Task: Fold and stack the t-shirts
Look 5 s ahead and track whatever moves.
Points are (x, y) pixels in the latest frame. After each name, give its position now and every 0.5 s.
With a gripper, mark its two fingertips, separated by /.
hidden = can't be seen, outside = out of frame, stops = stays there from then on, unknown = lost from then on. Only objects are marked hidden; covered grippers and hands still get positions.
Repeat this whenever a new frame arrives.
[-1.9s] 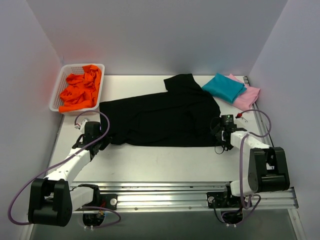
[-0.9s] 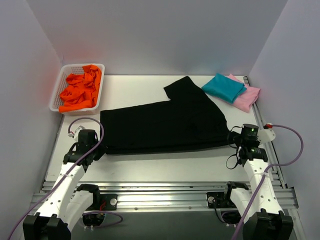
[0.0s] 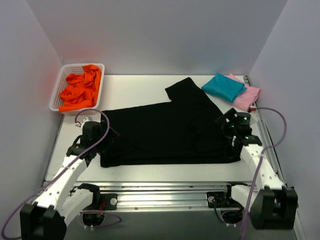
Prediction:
left gripper: (119, 135)/(106, 150) (123, 122)/(111, 139) (127, 117)/(115, 133) (128, 118)/(115, 134) (128, 118)/(115, 134) (128, 120)/(116, 136) (129, 120)/(116, 136) (129, 121)/(116, 136) (129, 120)/(116, 136) (129, 119)/(117, 134) (132, 119)/(119, 134)
right gripper: (215, 121)/(233, 108) (195, 131)/(208, 115) (197, 138)/(204, 126) (194, 136)/(198, 130) (193, 131)/(196, 128) (196, 126)/(198, 124) (200, 118)/(202, 115) (204, 108)/(206, 106) (206, 105)/(211, 101) (205, 118)/(219, 107) (201, 126)/(214, 115)

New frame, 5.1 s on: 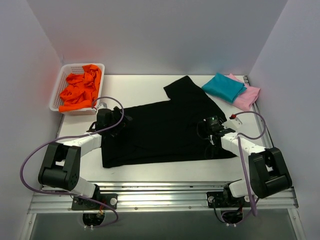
left gripper: (132, 119)/(119, 134) (132, 119)/(119, 135) (132, 120)/(120, 136) (132, 120)/(120, 136) (132, 120)/(121, 136) (137, 122)/(126, 138) (143, 127)/(134, 142) (149, 134)/(143, 146) (149, 137)/(146, 143) (149, 138)/(147, 141) (146, 131)/(145, 134)
right gripper: (200, 127)/(213, 116) (204, 124)/(208, 120) (204, 115)/(206, 112) (203, 104)/(206, 102) (202, 101)/(205, 98) (197, 111)/(205, 103) (193, 119)/(203, 109) (193, 124)/(201, 115) (196, 122)/(200, 117) (196, 121)/(199, 119) (195, 122)/(198, 119)

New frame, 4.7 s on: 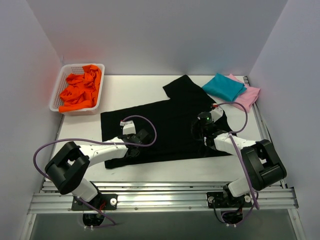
black t-shirt: (170, 127) (170, 127) (169, 126) (168, 126) (166, 126) (166, 125) (166, 125) (166, 126) (168, 128) (169, 136) (170, 144)
left gripper: (149, 137)/(147, 140) (144, 128)/(143, 131) (133, 121)/(131, 124) (118, 116)/(117, 118) (104, 118)/(102, 120) (109, 117)/(103, 130) (125, 138)/(111, 151) (127, 139)/(114, 150) (124, 144)/(119, 149) (120, 151)/(118, 154) (125, 148)/(110, 163)
right gripper: (196, 121)/(198, 119) (195, 122)/(198, 119) (194, 122)/(197, 120) (194, 123)/(196, 120) (193, 123)/(196, 121) (191, 120)/(204, 107) (208, 122)/(222, 109) (211, 126)/(220, 118) (217, 129)/(220, 125) (223, 139)/(226, 136) (220, 135)/(238, 125)

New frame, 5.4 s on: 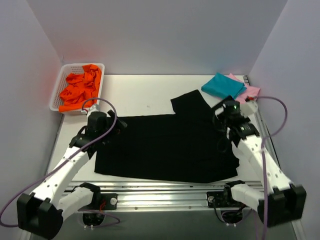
left gripper: (127, 125)/(112, 141) (130, 111)/(115, 126) (130, 108)/(115, 122) (127, 108)/(112, 123) (118, 110)/(102, 126) (106, 109)/(89, 126) (108, 111)/(93, 124) (110, 117)/(103, 124) (110, 120)/(107, 123) (106, 116)/(104, 118) (105, 120)/(103, 122)
right gripper: (211, 109)/(230, 95) (191, 87)/(206, 78) (186, 85)/(200, 79) (188, 89)/(198, 86) (192, 90)/(195, 89) (195, 91)/(197, 90) (199, 92)/(202, 91) (200, 92)/(202, 91) (201, 94)/(203, 93) (203, 89)/(205, 88) (207, 100)/(210, 99)

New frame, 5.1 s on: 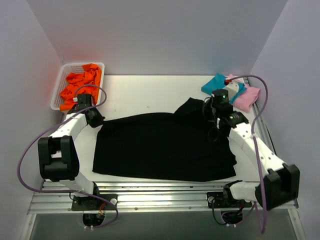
black t-shirt: (169, 145) (165, 151) (164, 155) stops
left gripper: (105, 121)/(103, 124) (104, 128)/(102, 130) (107, 123)/(93, 137) (106, 119)/(91, 134) (108, 119)/(93, 134) stops
right gripper: (209, 104)/(211, 103) (210, 132)/(225, 126) (208, 142)/(230, 134) (186, 130)/(197, 113) (182, 130)/(190, 115) (184, 132)/(190, 119) (184, 134)/(186, 130) (184, 137)/(186, 133) (183, 138)/(185, 134) (180, 138)/(182, 134) (180, 139)/(182, 135)

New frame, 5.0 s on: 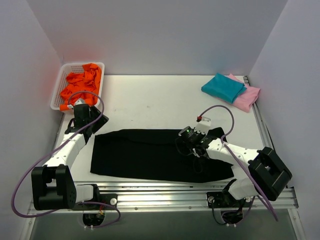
black t-shirt: (162, 155) (162, 156) (162, 156) (162, 157) (162, 157) (147, 145) (133, 133) (130, 130) stops
right gripper: (180, 139)/(182, 135) (169, 153)/(171, 146) (157, 167)/(159, 156) (175, 160)/(178, 149) (179, 146)/(181, 141) (162, 124)/(164, 121) (143, 97)/(146, 94) (136, 106)/(141, 93) (136, 128)/(142, 112) (129, 146)/(131, 134) (128, 144)/(130, 138)

